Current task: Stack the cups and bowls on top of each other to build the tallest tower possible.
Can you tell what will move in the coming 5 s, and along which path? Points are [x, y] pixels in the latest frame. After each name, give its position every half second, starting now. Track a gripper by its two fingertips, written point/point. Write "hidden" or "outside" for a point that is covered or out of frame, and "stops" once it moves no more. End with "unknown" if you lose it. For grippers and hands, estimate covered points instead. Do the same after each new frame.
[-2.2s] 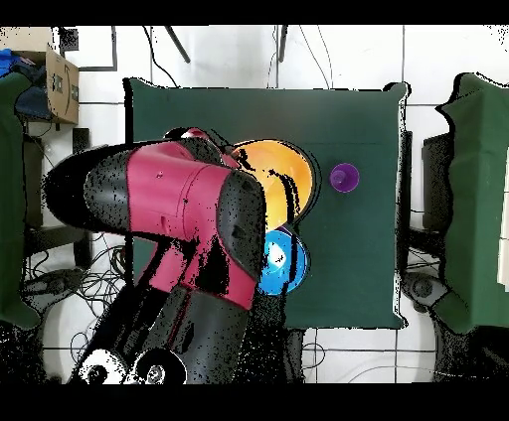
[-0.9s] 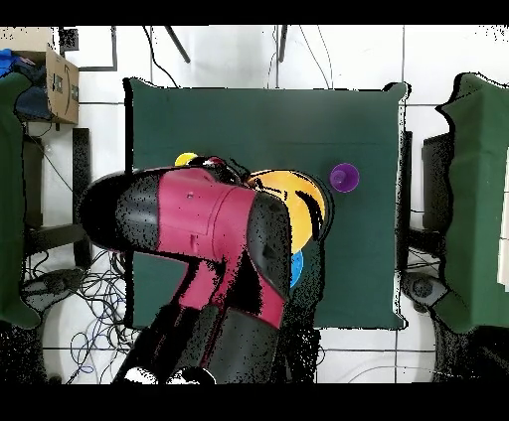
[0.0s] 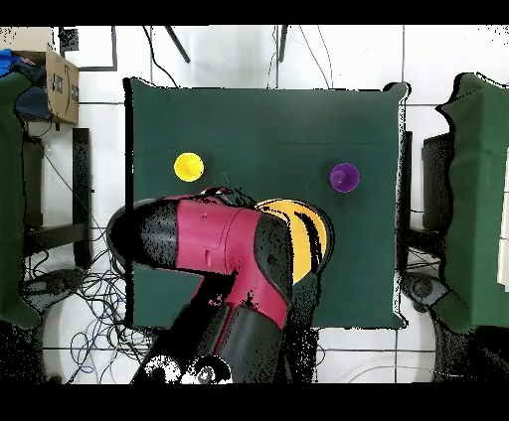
large orange bowl: [280, 245] [280, 255] [278, 259] [275, 261] [274, 264] [274, 265] [277, 267] [283, 271] stops
gripper: [258, 209]/[258, 209] [258, 218]/[258, 218] [256, 222]/[256, 222] [254, 224]/[254, 224] [252, 227]/[252, 227] [252, 230]/[252, 230] [255, 231]/[255, 231] [267, 235]/[267, 235] [268, 234]/[268, 234] [265, 236]/[265, 236] [261, 235]/[261, 235]

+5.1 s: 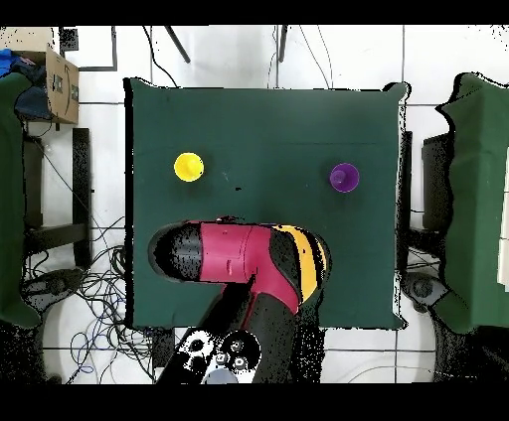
gripper: [260, 235]/[260, 235] [258, 234]/[258, 234] [257, 235]/[257, 235] [255, 237]/[255, 237] [252, 237]/[252, 237] [251, 237]/[251, 237] [251, 237]/[251, 237] [250, 237]/[252, 238] [244, 232]/[258, 242] stops

